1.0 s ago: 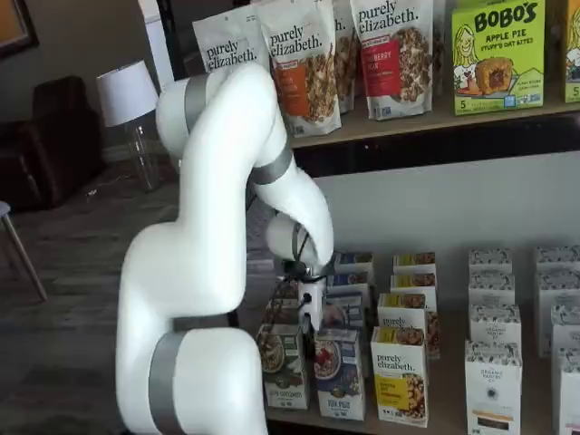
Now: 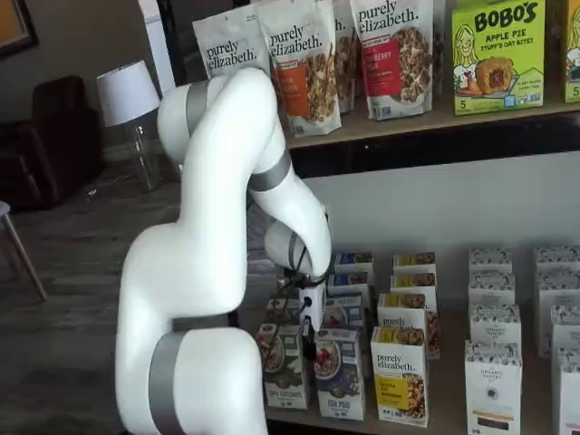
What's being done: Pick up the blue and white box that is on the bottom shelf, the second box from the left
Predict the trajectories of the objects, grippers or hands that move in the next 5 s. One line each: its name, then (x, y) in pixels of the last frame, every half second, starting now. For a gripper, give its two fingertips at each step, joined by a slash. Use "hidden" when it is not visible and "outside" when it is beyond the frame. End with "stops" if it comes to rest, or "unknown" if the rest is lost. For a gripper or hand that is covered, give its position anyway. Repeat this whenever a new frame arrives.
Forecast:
gripper: (311, 354)/(318, 325) (315, 350)/(322, 321) (323, 348)/(329, 320) (328, 347)/(334, 320) (329, 351)/(335, 325) (329, 358)/(335, 332) (330, 361)/(336, 335) (332, 359)/(336, 340) stops

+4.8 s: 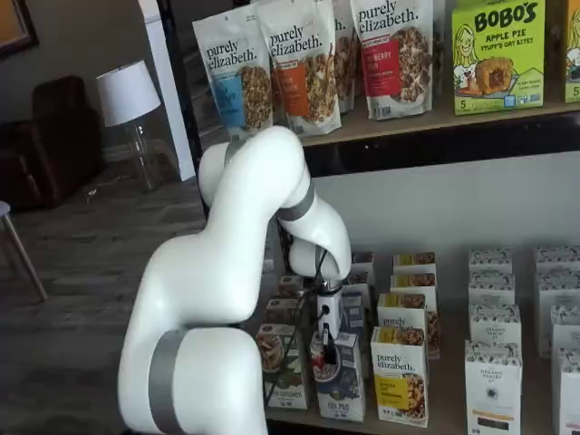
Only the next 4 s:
blue and white cereal box: (338, 376) (335, 379) (329, 383) (321, 388) (310, 388) (297, 381) (284, 370) (275, 357) (267, 343)
gripper: (331, 357)/(334, 343) (328, 359)/(331, 344) (322, 362)/(325, 347) (313, 367)/(317, 352) (301, 368)/(306, 351) (290, 361)/(296, 344) (276, 345)/(282, 329) (265, 331)/(272, 315) (257, 315)/(265, 299)

